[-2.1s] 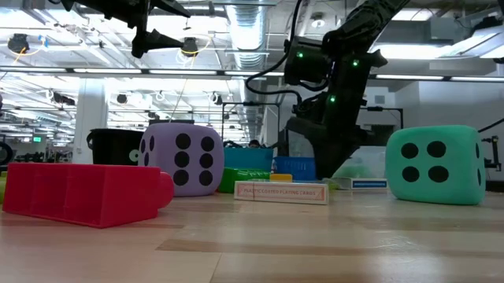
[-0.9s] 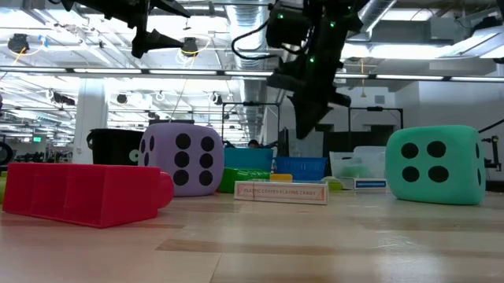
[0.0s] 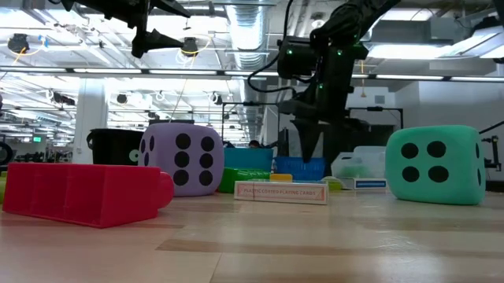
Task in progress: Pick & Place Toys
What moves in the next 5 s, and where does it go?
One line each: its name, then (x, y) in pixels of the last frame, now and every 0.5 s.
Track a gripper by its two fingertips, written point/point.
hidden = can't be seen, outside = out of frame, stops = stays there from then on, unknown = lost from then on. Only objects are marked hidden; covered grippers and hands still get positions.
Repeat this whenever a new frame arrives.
blue playing card box: (359, 184) (359, 184) (359, 184) (360, 184) (364, 183) (352, 175) (329, 149) (296, 100) (273, 60) (259, 45) (264, 36)
robot's left gripper: (184, 45)/(191, 18) (184, 45)/(191, 18) (184, 45)/(191, 18) (184, 46)/(191, 19) (184, 46)/(191, 19) (184, 46)/(191, 19) (184, 46)/(191, 20) (184, 46)/(191, 21) (190, 29)/(194, 3) (203, 33)/(204, 2) (215, 23)/outside
robot's right gripper: (305, 163)/(325, 166) (304, 162)/(320, 165) (305, 178)/(320, 180) (314, 182)/(327, 183) (332, 184)/(338, 184) (335, 183)/(335, 183) (308, 121)/(309, 121) (306, 61)/(306, 61) (284, 30)/(284, 30) (271, 14)/(271, 14) outside

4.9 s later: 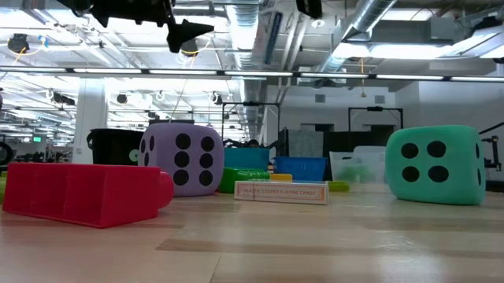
blue playing card box: (266, 38) (255, 30) (247, 23) (254, 19) (256, 20) (249, 28) (242, 36) (243, 33) (244, 29) stops
robot's left gripper: (214, 27)/outside (219, 14)/outside (239, 2)/outside outside outside outside outside outside outside outside outside

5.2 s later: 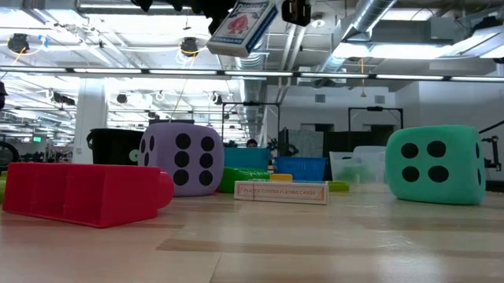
blue playing card box: (243, 28) (244, 35) (223, 50) (198, 63) (178, 78) (172, 97) (172, 118) (172, 131) hidden hidden hidden
robot's left gripper: outside (252, 3)/(252, 3) (234, 22)/(234, 22) (202, 36)/(202, 36) (183, 60)/(183, 60) (182, 88)/(182, 88) (182, 109)/(182, 109) (180, 116)/(180, 116) (178, 119)/(180, 116) (183, 113)/(188, 103) (189, 29)/(185, 13)
robot's right gripper: outside outside/(262, 6) outside outside outside outside outside outside outside outside outside

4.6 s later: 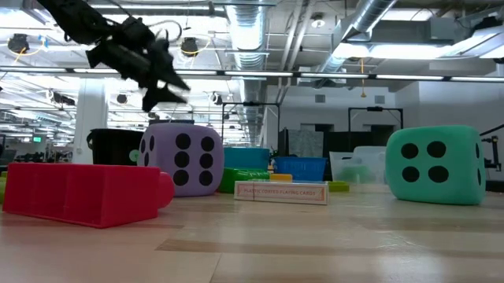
robot's left gripper: (188, 100)/(191, 88) (185, 17)/(180, 0) (158, 3)/outside (96, 54)/(31, 28) (75, 106)/outside (91, 136)/(13, 127) (79, 158)/outside (71, 169)/outside (52, 175)/outside (47, 179)/outside (41, 189)/outside

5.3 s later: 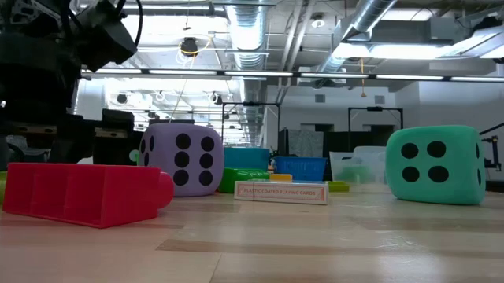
lime green toy block: (14, 187) (64, 142) (114, 96) (139, 46) (193, 39) (222, 83) (221, 105) (220, 123) hidden hidden hidden
robot's left gripper: (42, 195)/outside (119, 123)/(91, 128) (139, 91)/(123, 96) (155, 48)/(143, 47) (198, 42)/(199, 39) (224, 88)/(228, 86) (222, 122)/(228, 120) (220, 124)/(230, 120) (232, 117)/(240, 105) (229, 18)/outside outside

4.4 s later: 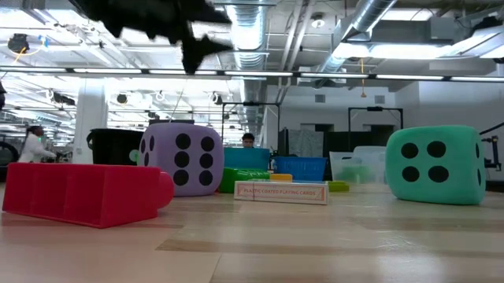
robot's left gripper: (234, 44)/(232, 20) outside (50, 42)/outside outside outside outside outside outside outside outside outside

